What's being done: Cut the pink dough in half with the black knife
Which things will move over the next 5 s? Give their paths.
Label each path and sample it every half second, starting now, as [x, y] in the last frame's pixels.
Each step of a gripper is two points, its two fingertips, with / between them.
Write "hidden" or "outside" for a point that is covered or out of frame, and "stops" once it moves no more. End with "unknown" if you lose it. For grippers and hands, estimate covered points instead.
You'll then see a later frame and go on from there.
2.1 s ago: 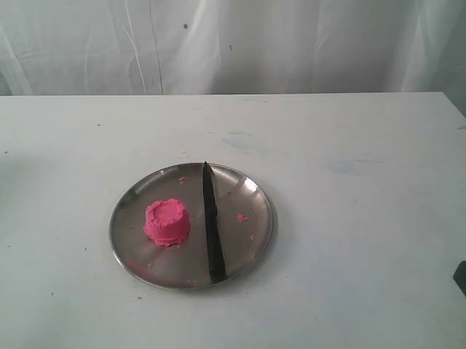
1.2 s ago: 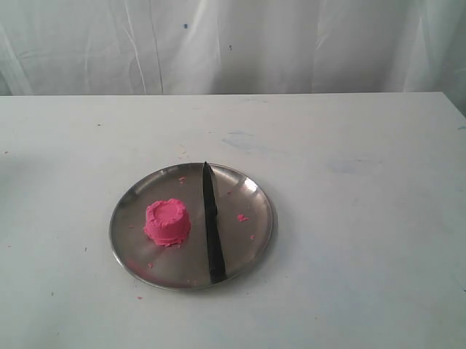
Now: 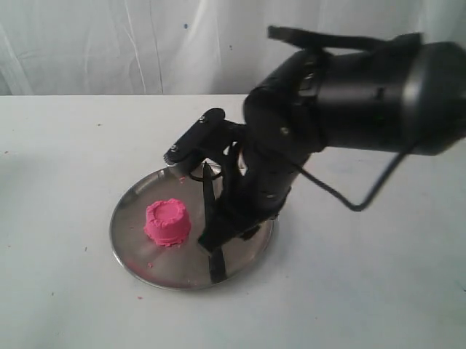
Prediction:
black knife: [213, 224] [213, 224] [213, 224] [214, 219] [219, 196] [218, 166] [205, 163] [163, 177] [113, 188] [107, 194] [85, 207]
left gripper: outside outside outside outside outside outside outside outside [21, 155]/[7, 187] [42, 148]/[24, 181] [28, 168]/[16, 189]
right gripper: [218, 231]/[249, 236] [202, 242]/[229, 239] [201, 249]/[230, 243] [209, 244]/[225, 240] [224, 218]/[237, 212] [230, 197]/[242, 188] [224, 200]/[237, 189] [199, 220]/[211, 207] [166, 235]/[177, 221] [150, 244]/[162, 230] [129, 262]/[143, 248]

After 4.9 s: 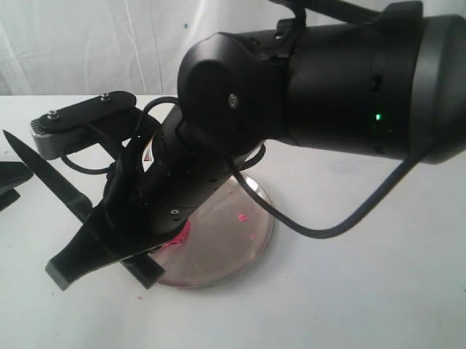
black knife: [82, 209] [96, 200] [106, 193] [109, 195] [112, 191] [113, 188] [115, 186] [121, 184] [112, 210] [105, 225] [107, 214]
left gripper: [32, 172]/[19, 194] [11, 151]/[6, 169] outside outside outside outside outside outside outside [47, 163]/[44, 185] [55, 161]/[50, 187]
right gripper: [126, 264]/[140, 250] [141, 252]/[154, 239] [153, 246]/[165, 232] [158, 247]/[170, 233] [163, 242]/[175, 228] [165, 239]/[176, 224] [166, 236]/[178, 222] [170, 233]/[182, 219] [158, 259]/[170, 245] [151, 268]/[162, 253] [154, 254]/[164, 239]

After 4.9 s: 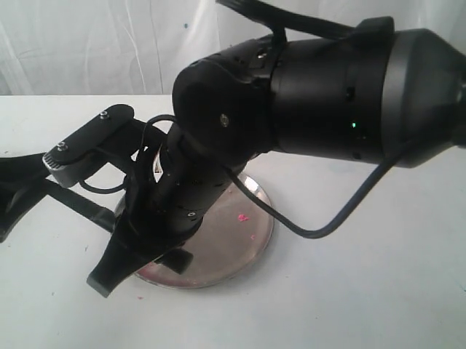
black knife: [106, 220] [109, 198] [97, 197] [89, 199] [88, 196] [82, 212] [97, 218] hidden [69, 171] [73, 169] [133, 163]
left gripper: [55, 163]/[49, 188] [56, 156]/[51, 181] [48, 158]/[45, 180] [45, 154]/[40, 170] [44, 151]/[41, 163] [43, 167]/[39, 178] [22, 160]/[17, 170] [14, 127]/[11, 134] [13, 129]/[9, 139] [12, 130]/[9, 140] [31, 116]/[18, 135]
right gripper: [153, 259]/[162, 244] [155, 241]/[166, 226] [141, 244]/[152, 229] [134, 247]/[146, 233] [133, 250]/[146, 236] [135, 267]/[150, 256] [162, 264]/[176, 255] [142, 135]/[151, 121] [121, 127]/[133, 129] [124, 116]/[138, 119] [187, 161]/[197, 153]

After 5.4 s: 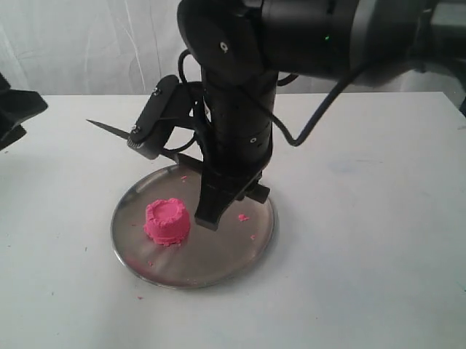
black knife: [182, 159] [181, 172] [181, 184] [186, 183] [191, 181] [193, 186] [201, 202] [198, 220] stops
left gripper: [47, 105]/[25, 132] [82, 112]/[65, 133] [118, 119]/[104, 134] [132, 119]/[123, 129] [140, 122]/[137, 128] [145, 145]/[142, 153] [144, 151]/[145, 158] [143, 168]/[143, 175] [142, 168]/[143, 176] [140, 174]/[141, 182] [140, 183]/[141, 190]
right gripper: [237, 198]/[245, 181] [234, 209]/[242, 192] [231, 220]/[239, 204] [234, 220]/[242, 203] [238, 216]/[245, 200] [239, 215]/[244, 199] [242, 228]/[247, 211] [234, 242]/[240, 225] [234, 240]/[240, 224] [235, 241]/[240, 225] [235, 244]/[240, 228]

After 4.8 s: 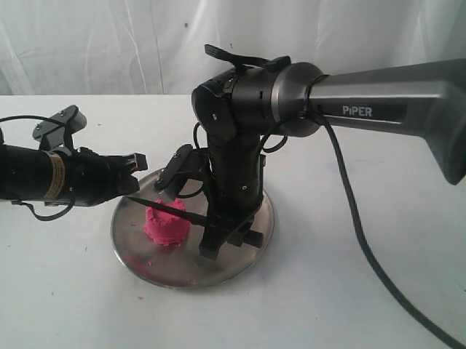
black knife: [197, 219] [197, 220] [197, 222] [197, 222] [197, 224] [196, 226] [195, 231] [192, 235] [197, 233] [210, 225] [200, 228]
left gripper: [137, 182]/[138, 190] [143, 183]/[145, 190] [144, 176]/[146, 183] [138, 177]/[139, 185] [144, 189]/[146, 196] [147, 192]/[149, 199] [146, 194]/[148, 202] [135, 181]/[136, 188] [128, 153]/[130, 160] [128, 151]/[130, 159] [126, 144]/[127, 152]
right gripper: [235, 244]/[240, 228] [235, 244]/[240, 228] [234, 247]/[240, 230] [234, 249]/[240, 232] [234, 249]/[240, 232] [234, 250]/[240, 233] [233, 256]/[239, 239] [230, 258]/[236, 242] [232, 257]/[238, 241] [241, 251]/[248, 235] [230, 256]/[238, 241]

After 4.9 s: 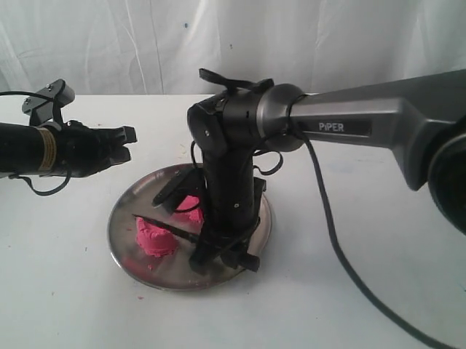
black knife: [199, 240] [207, 182] [224, 153] [219, 184] [228, 199] [228, 208] [226, 214] stops
left gripper: [129, 151]/[130, 159] [113, 120]/[114, 127] [76, 93]/[76, 99] [16, 110]/[15, 119] [4, 119]/[2, 129] [4, 119]/[3, 129] stops
right gripper: [230, 265]/[237, 249] [231, 219]/[242, 205] [229, 193]/[234, 180] [221, 217]/[224, 203] [224, 230]/[227, 217] [224, 231]/[229, 219] [226, 215]/[253, 222] [266, 142]/[265, 132] [342, 73]/[346, 54] outside outside

